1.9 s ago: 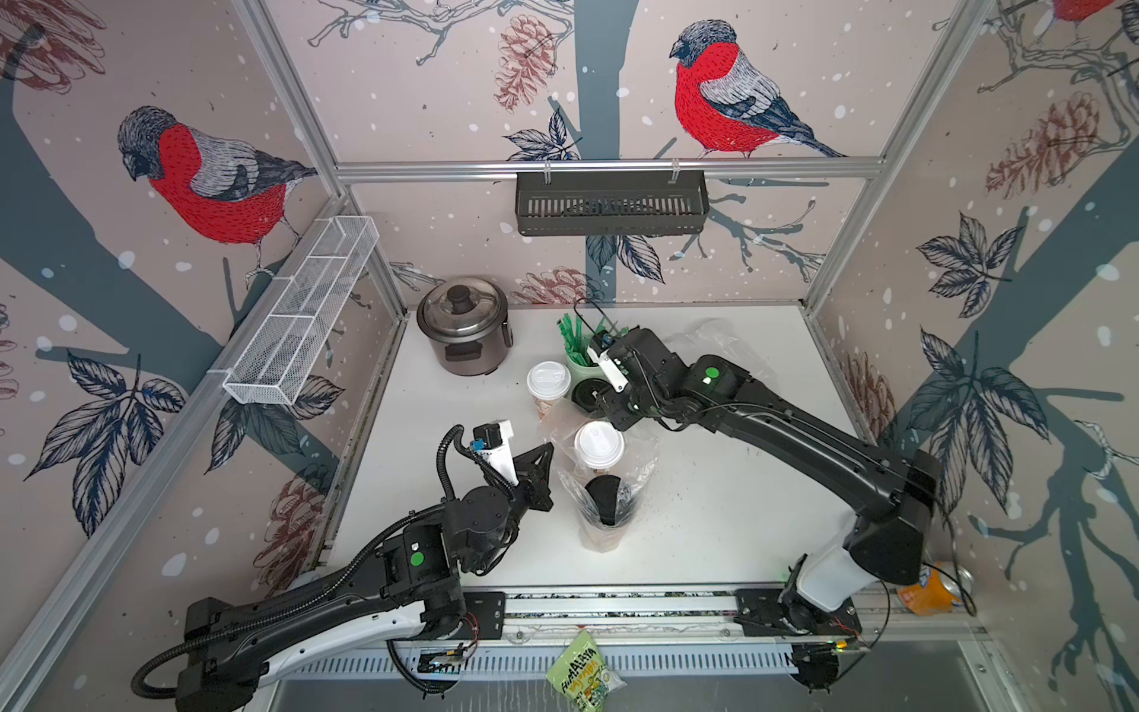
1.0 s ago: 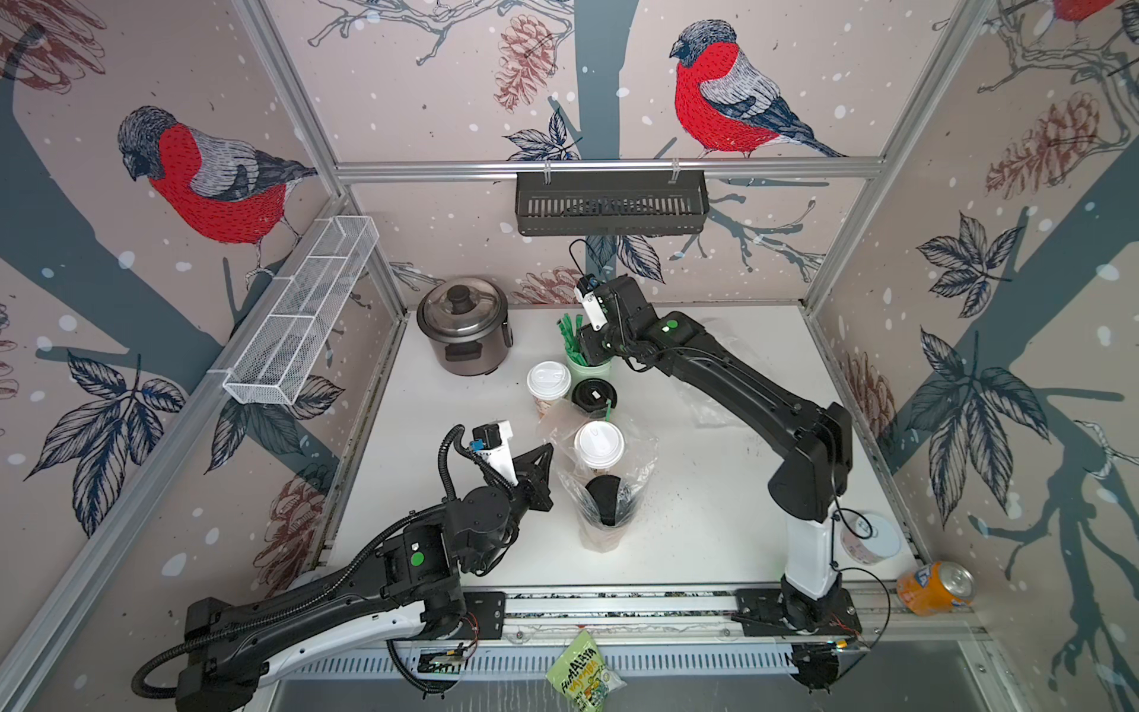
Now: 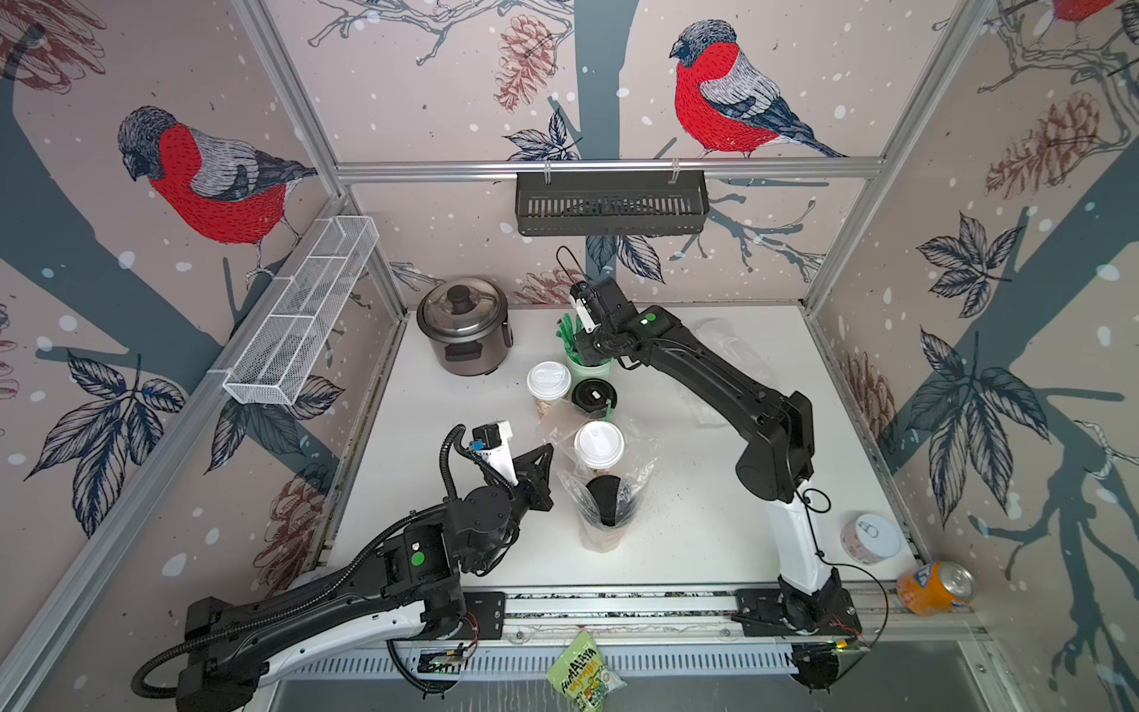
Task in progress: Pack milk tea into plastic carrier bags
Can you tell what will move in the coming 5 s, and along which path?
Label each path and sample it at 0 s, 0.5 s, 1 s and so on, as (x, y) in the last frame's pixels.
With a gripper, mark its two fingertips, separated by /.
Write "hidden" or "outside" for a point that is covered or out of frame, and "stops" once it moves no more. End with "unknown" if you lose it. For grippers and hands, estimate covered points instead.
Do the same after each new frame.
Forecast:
green wrapped straw: (580, 340) (578, 336) (584, 333) (580, 336) (585, 364) (590, 391) (595, 422) (601, 459) (606, 473) stops
robot's right gripper: (585, 342)/(586, 341) (585, 325)/(587, 325) (597, 329)/(598, 329) (593, 321)/(594, 321) (598, 305)/(600, 304) (615, 334)/(617, 333) (602, 419)/(603, 417) (605, 455)/(606, 454) (614, 469)/(615, 468) (620, 467)/(622, 465) (633, 461)/(635, 459)

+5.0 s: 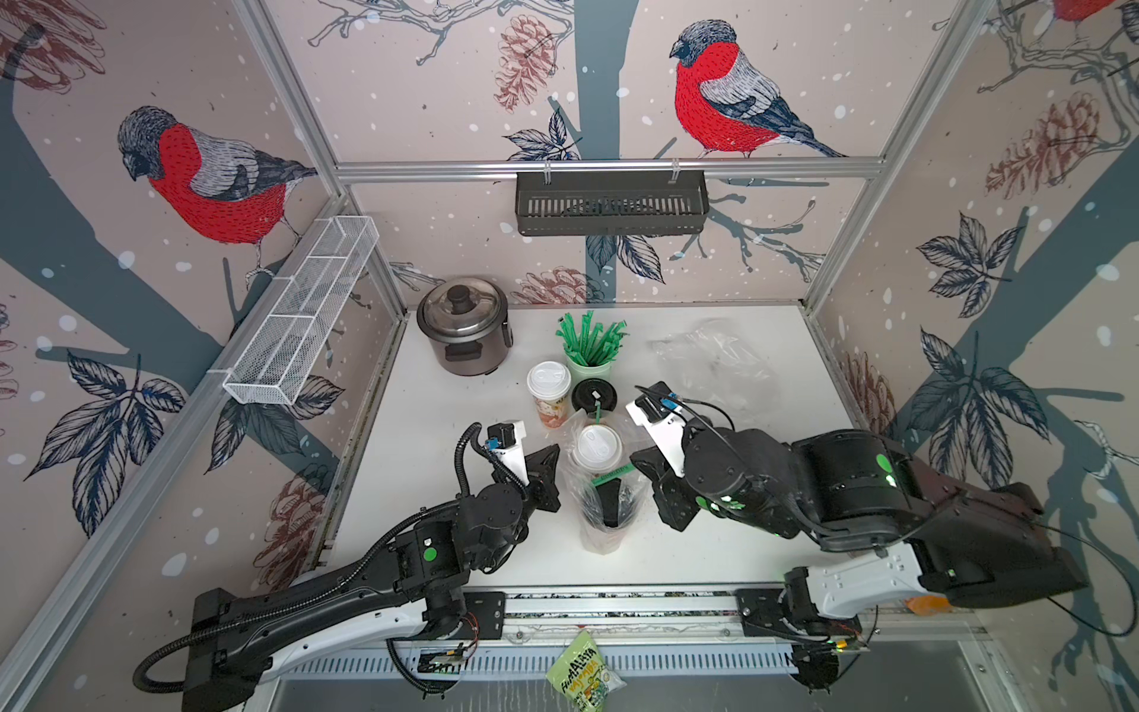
green wrapped straw: (614, 473) (613, 487) (611, 501) (608, 510) (603, 505) (600, 502) (605, 518) hidden (603, 520) stops
robot's right gripper: (633, 461)/(635, 459) (650, 446)/(651, 445) (629, 478)/(630, 476) (617, 502)/(618, 500) (620, 475)/(622, 473) (606, 484)/(608, 482) (608, 500)/(609, 498) (601, 517)/(605, 510) (596, 504)/(620, 473) (636, 441)/(672, 423) (627, 447)/(645, 438)

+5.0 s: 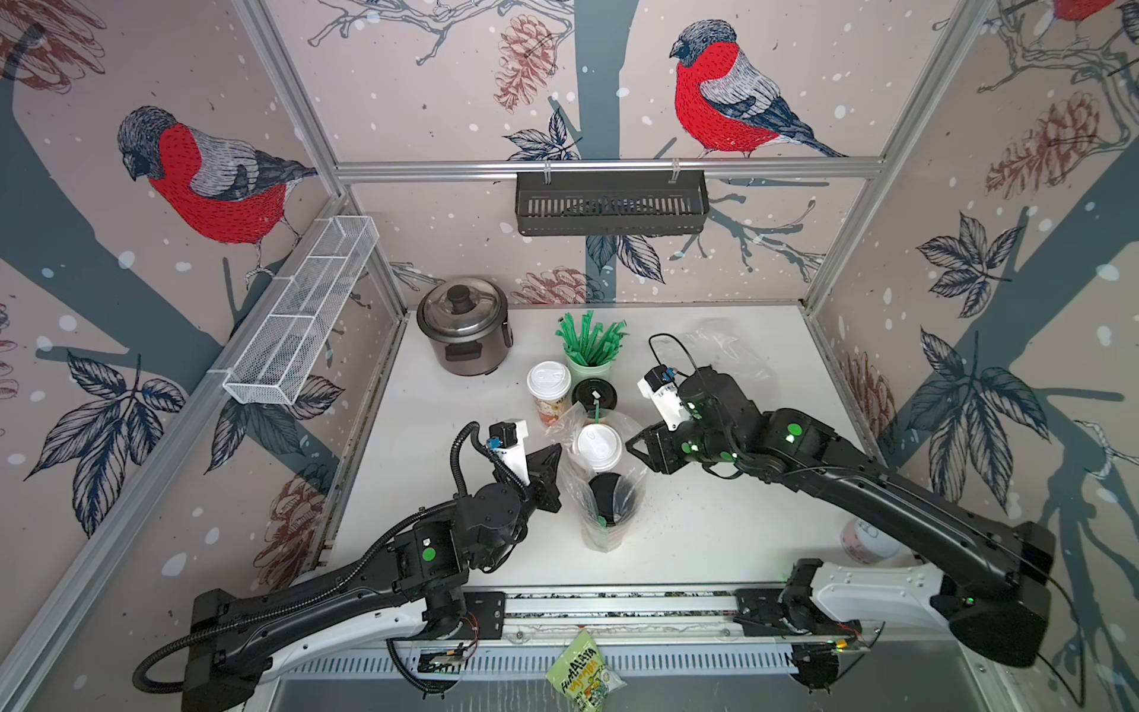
green wrapped straw: (605, 520) (635, 488) (662, 445) (669, 390) (668, 351) (664, 345) (664, 341) (654, 340) (651, 347) (650, 352) (642, 352)
green wrapped straw: (596, 413) (622, 383) (661, 345) (683, 306) (678, 279) hidden hidden hidden hidden hidden hidden
clear plastic carrier bag: (602, 479) (631, 446) (666, 409) (677, 365) (673, 331) (663, 328) (656, 328) (644, 329) (644, 338) stops
milk tea cup with white lid: (598, 456) (626, 424) (660, 387) (678, 345) (675, 315) (657, 314) (643, 316) stops
red milk tea cup with black lid: (607, 509) (636, 474) (667, 437) (675, 387) (672, 350) (665, 345) (659, 341) (645, 343) (644, 351) stops
robot's left gripper: (559, 446)/(560, 446) (571, 434)/(572, 434) (644, 360)/(645, 360) (680, 307)/(681, 307) (672, 280)/(673, 281) (654, 280)/(655, 280) (653, 272)/(654, 272) (648, 277)/(649, 277) (640, 284)/(641, 284) stops
robot's right gripper: (627, 447)/(645, 438) (642, 426)/(644, 425) (696, 360)/(698, 359) (714, 314)/(716, 314) (690, 283)/(691, 283) (671, 279)/(672, 279) (659, 264)/(660, 264) (639, 276)/(640, 276) (638, 289)/(639, 289) (641, 292)/(643, 292) (645, 296)/(646, 296)

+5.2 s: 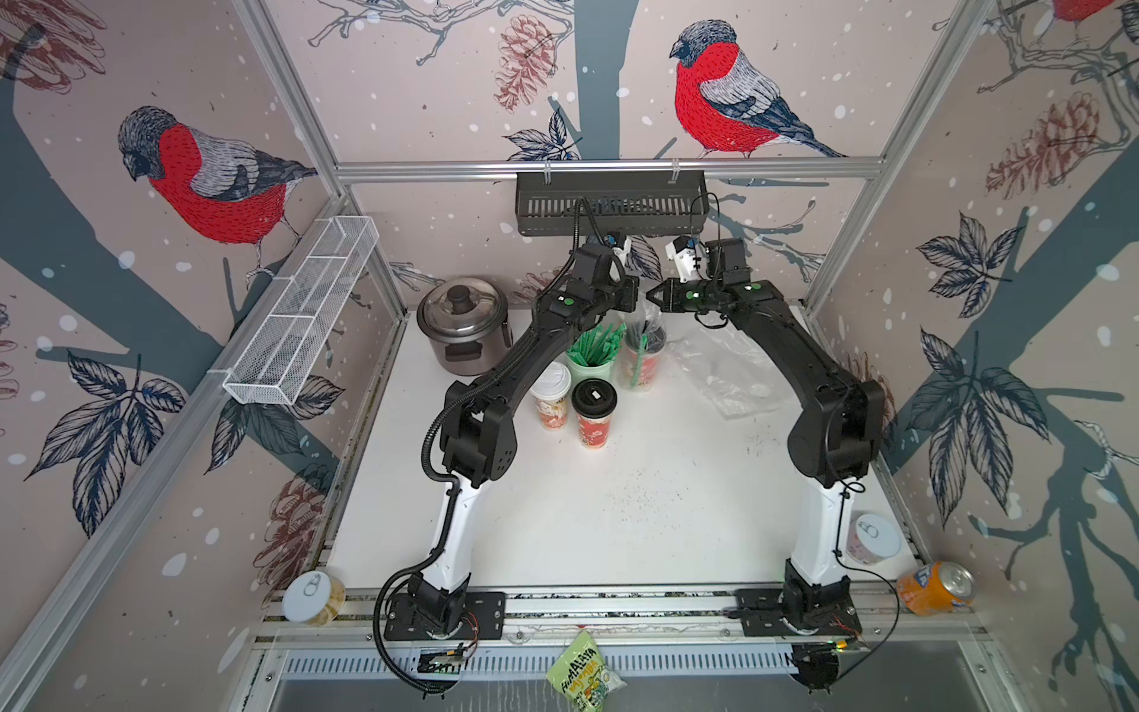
clear plastic carrier bag: (728, 365) (728, 365) (730, 365) (730, 365) (730, 365) (729, 365) (726, 364) (719, 367) (709, 375) (706, 382) (702, 392)
robot's left gripper: (636, 283)/(637, 283) (621, 283)/(643, 287) (612, 275)/(651, 282) (596, 266)/(637, 273) (573, 300)/(614, 307) (575, 323)/(614, 333) (577, 324)/(616, 334) (578, 324)/(617, 335) (573, 331)/(612, 342) stops
robot's right gripper: (646, 296)/(647, 296) (639, 293)/(661, 295) (652, 296)/(682, 298) (723, 322)/(752, 329) (760, 377)/(797, 390) (735, 384)/(768, 396) (716, 385)/(748, 392) (691, 397)/(720, 399) (671, 413)/(701, 411) (683, 418)/(707, 414) (688, 409)/(690, 408)

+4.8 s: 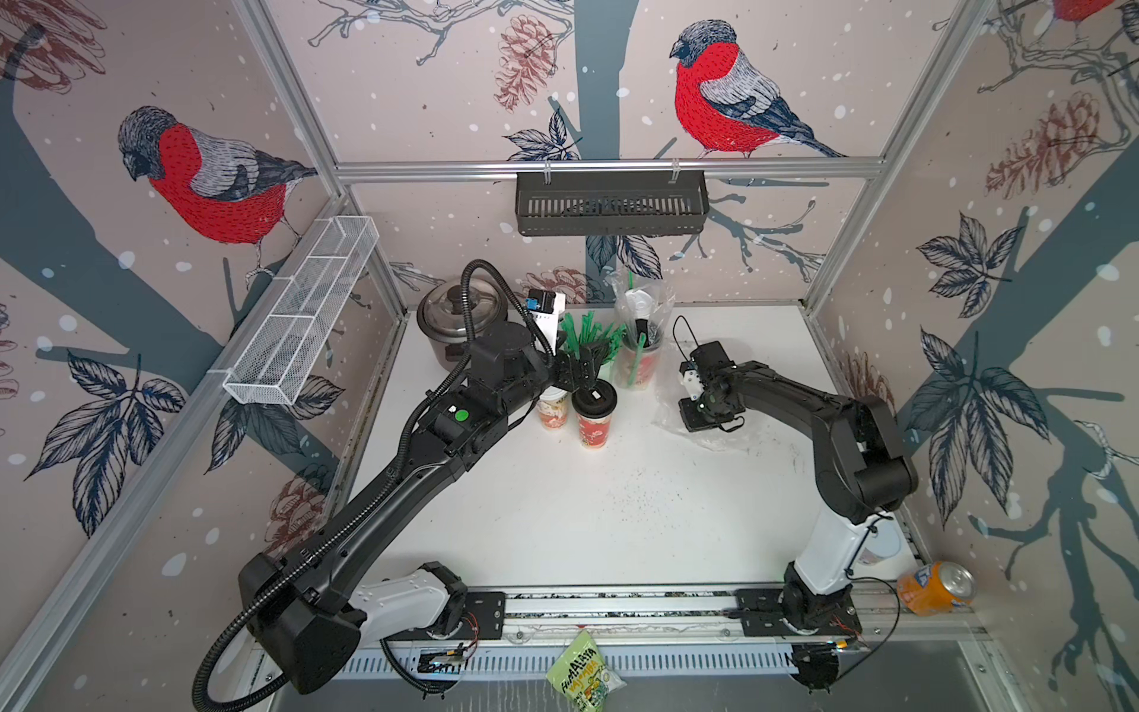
clear plastic carrier bag: (703, 388) (701, 397) (690, 422) (675, 429) (668, 429) (674, 436) (668, 448) (663, 471) (615, 490) (586, 493) (577, 492)
robot's left gripper: (568, 334)/(608, 345) (571, 356)/(607, 368) (615, 435)/(649, 453) (630, 462)/(667, 477) (657, 478)/(693, 498) (662, 470)/(686, 478) (655, 463)/(656, 464) (651, 460)/(653, 461) (609, 466)/(610, 466) (569, 465)/(570, 465) (569, 466)/(570, 466)
robot's right gripper: (685, 426)/(691, 425) (696, 395)/(697, 394) (689, 425)/(691, 425) (676, 434)/(678, 434) (680, 434)/(682, 434) (677, 434)/(679, 434) (680, 436)/(682, 436) (665, 447)/(698, 446) (677, 438)/(715, 434) (647, 410)/(690, 405) (600, 389)/(640, 376)

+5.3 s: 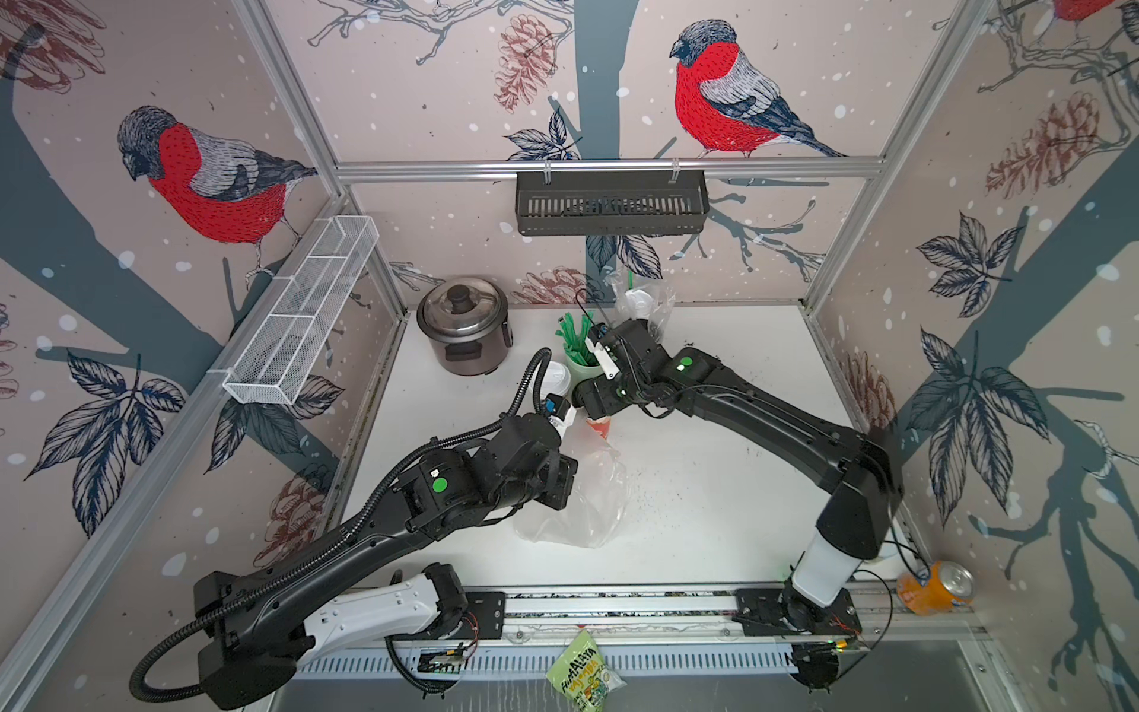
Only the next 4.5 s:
clear plastic carrier bag: (575, 491) (578, 490) (581, 488) (584, 489) (609, 479) (627, 466) (630, 458) (626, 455) (614, 449) (604, 442)
red milk tea cup with black lid: (594, 411) (596, 412) (597, 413) (603, 408) (637, 382) (662, 377) (670, 392) (674, 409) (669, 431) (657, 441)
robot's left gripper: (573, 467)/(574, 467) (573, 466)/(574, 466) (574, 464)/(575, 465) (574, 464)/(575, 465) (604, 451)/(605, 451) (627, 438)/(628, 439) (626, 428)/(628, 428) (624, 425)/(625, 425) stops
robot's right gripper: (581, 399)/(619, 381) (581, 401)/(606, 386) (581, 404)/(609, 387) (585, 405)/(611, 390) (631, 370)/(660, 357) (690, 360)/(721, 348) (684, 389)/(712, 376) (694, 403)/(723, 391) (682, 424)/(710, 411) (670, 431)/(696, 419)

